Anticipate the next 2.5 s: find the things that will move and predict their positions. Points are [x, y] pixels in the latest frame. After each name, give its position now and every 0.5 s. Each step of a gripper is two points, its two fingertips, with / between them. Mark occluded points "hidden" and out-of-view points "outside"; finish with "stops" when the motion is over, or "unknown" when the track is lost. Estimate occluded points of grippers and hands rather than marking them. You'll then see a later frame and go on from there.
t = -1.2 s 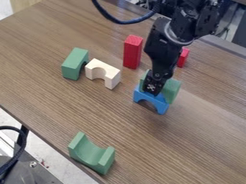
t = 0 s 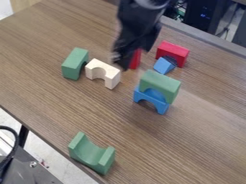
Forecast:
black robot gripper: [124, 70]/[147, 52] [94, 71]/[130, 69] [71, 88]/[107, 89] [67, 100]/[99, 94] [68, 102]/[97, 92] [70, 104]/[97, 91]

